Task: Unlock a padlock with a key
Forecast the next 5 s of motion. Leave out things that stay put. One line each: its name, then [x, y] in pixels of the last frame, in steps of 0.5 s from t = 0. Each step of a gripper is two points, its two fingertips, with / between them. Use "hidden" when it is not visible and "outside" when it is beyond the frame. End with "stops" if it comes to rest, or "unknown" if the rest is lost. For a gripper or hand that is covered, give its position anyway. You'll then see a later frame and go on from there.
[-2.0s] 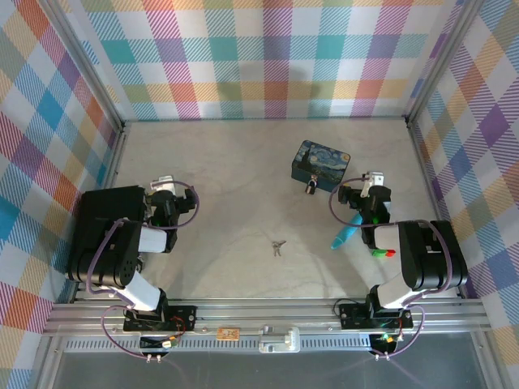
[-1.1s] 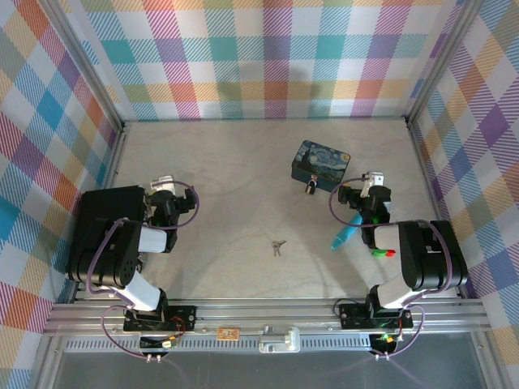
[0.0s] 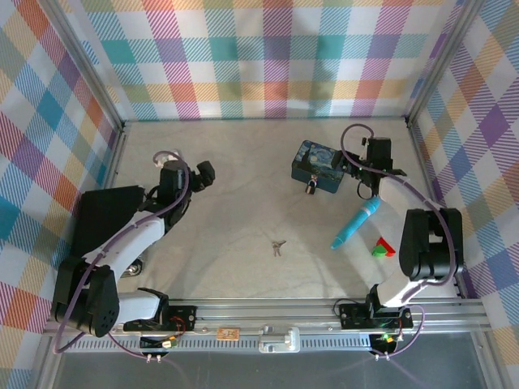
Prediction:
blue Starry Night tin box: [320, 166] [320, 166] [298, 167] [275, 168] [257, 169] stops
small black padlock: [311, 186] [311, 186] [294, 188] [277, 190] [264, 191] stops
bunch of silver keys: [278, 247] [278, 247] [278, 247] [278, 247] [278, 247] hidden hidden hidden hidden [286, 228] [286, 229]
robot's left gripper: [177, 175]/[204, 166] [210, 194]/[233, 185] [209, 190]/[232, 180] [205, 194]/[228, 184] [199, 200]/[221, 187] [193, 205]/[215, 190] [191, 207]/[213, 192] [191, 207]/[213, 192] [193, 203]/[215, 188] [205, 201]/[225, 186] [207, 202]/[227, 187]
robot's right gripper: [341, 158]/[366, 167] [331, 164]/[347, 168] [288, 164]/[302, 164] [274, 159]/[292, 155] [268, 227]/[283, 220] [274, 243]/[288, 239] [272, 247]/[284, 243] [277, 242]/[279, 241] [281, 231]/[282, 231] [289, 209]/[289, 209] [288, 220]/[297, 215]

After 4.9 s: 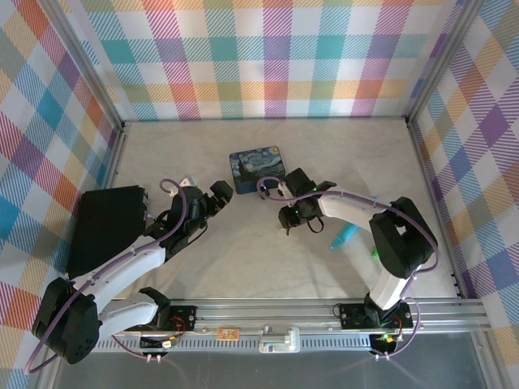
bunch of silver keys: [286, 229] hidden hidden hidden [285, 231] [283, 240] hidden hidden hidden [286, 215] [285, 207]
robot's left gripper: [207, 202]/[227, 187] [206, 201]/[226, 186] [207, 202]/[226, 187] [228, 203]/[246, 190] [231, 200]/[250, 187] [229, 200]/[248, 187] [221, 202]/[242, 188] [206, 203]/[227, 188] [205, 204]/[226, 189] [218, 200]/[238, 188] [250, 204]/[262, 195]
robot's right gripper: [287, 218]/[297, 214] [289, 222]/[295, 218] [292, 220]/[293, 220] [290, 206]/[290, 206] [291, 223]/[291, 223] [300, 229]/[311, 229] [284, 235]/[296, 231] [280, 241]/[289, 237] [285, 234]/[285, 234] [291, 214]/[291, 214] [290, 205]/[290, 205]

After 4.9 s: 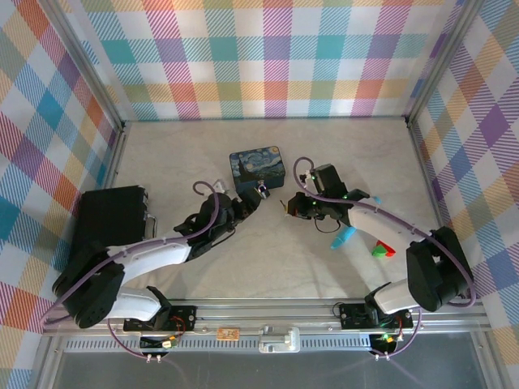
bunch of silver keys: [285, 207] [285, 204] [284, 202] [284, 199] [286, 197] [287, 195] [289, 190] [291, 186] [286, 185] [283, 185] [282, 185]
robot's left gripper: [244, 203]/[258, 193] [274, 194]/[282, 188] [281, 191]/[281, 191] [283, 185]/[283, 185] [284, 181]/[284, 181] [287, 181]/[287, 181] [283, 181]/[289, 181] [272, 187]/[277, 176] [281, 189]/[280, 175] [289, 186]/[288, 176] [286, 178]/[286, 177]
robot's right gripper: [290, 207]/[290, 207] [289, 201]/[289, 201] [289, 199]/[289, 199] [292, 187]/[299, 186] [288, 190]/[293, 188] [285, 192]/[289, 190] [288, 190]/[288, 190] [292, 177]/[292, 177] [287, 171]/[287, 171] [285, 171]/[285, 171] [285, 175]/[285, 175]

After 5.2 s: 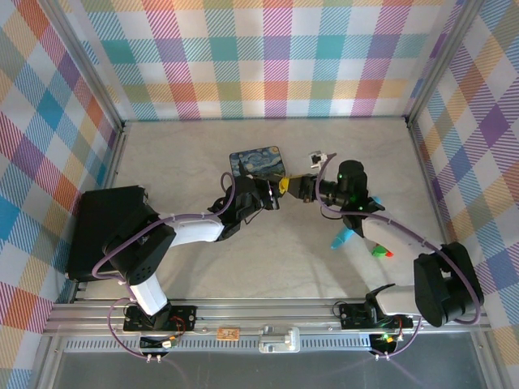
bunch of silver keys: [281, 186] hidden [264, 188] [265, 186] stops
robot's left gripper: [285, 178]/[285, 178] [269, 163]/[269, 163] [268, 168]/[269, 168] [270, 163]/[270, 163] [272, 163]/[272, 163] [272, 164]/[272, 164] [251, 161]/[262, 161] [269, 173]/[274, 174] [270, 173]/[270, 173] [267, 171]/[267, 171] [268, 170]/[268, 170]
robot's right gripper: [285, 177]/[288, 176] [291, 179]/[305, 174] [282, 179]/[289, 176] [276, 179]/[279, 176] [270, 182]/[273, 179] [268, 180]/[268, 180] [274, 182]/[274, 182] [273, 185]/[273, 185] [272, 184]/[272, 184] [272, 184]/[276, 182] [271, 177]/[272, 176]

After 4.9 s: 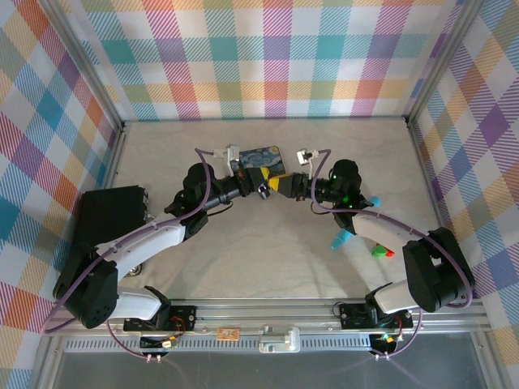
bunch of silver keys: [268, 185] [267, 184] [267, 184] [272, 188] [286, 197] [297, 199] [300, 199] [301, 199] [301, 201] [301, 205] [301, 207]
robot's left gripper: [267, 170]/[267, 170] [267, 168]/[267, 168] [267, 168]/[267, 168] [265, 168]/[267, 168] [247, 179]/[260, 176] [256, 195]/[271, 192] [256, 191]/[268, 189] [260, 188]/[267, 186] [263, 194]/[269, 191] [258, 199]/[266, 195] [253, 199]/[266, 198]
robot's right gripper: [271, 177]/[273, 175] [270, 177]/[272, 176] [270, 179]/[271, 177] [270, 178]/[270, 178] [286, 192]/[286, 192] [303, 196]/[303, 196] [305, 196]/[305, 196] [306, 196]/[306, 196] [306, 202]/[306, 202] stops

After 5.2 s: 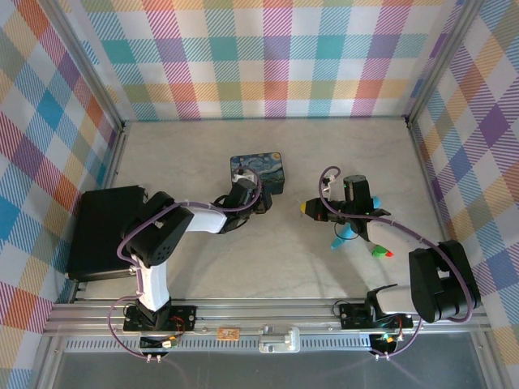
bunch of silver keys: [301, 207] [302, 207] [302, 206] [301, 204] [292, 202] [284, 200] stops
robot's left gripper: [257, 197]/[268, 197] [263, 196]/[271, 196] [270, 195]/[272, 195] [275, 189]/[276, 188] stops
robot's right gripper: [306, 204]/[306, 204] [306, 204]/[306, 204] [307, 203]/[307, 203] [305, 203]/[305, 204] [292, 206]/[292, 206] [286, 198]/[286, 198] stops

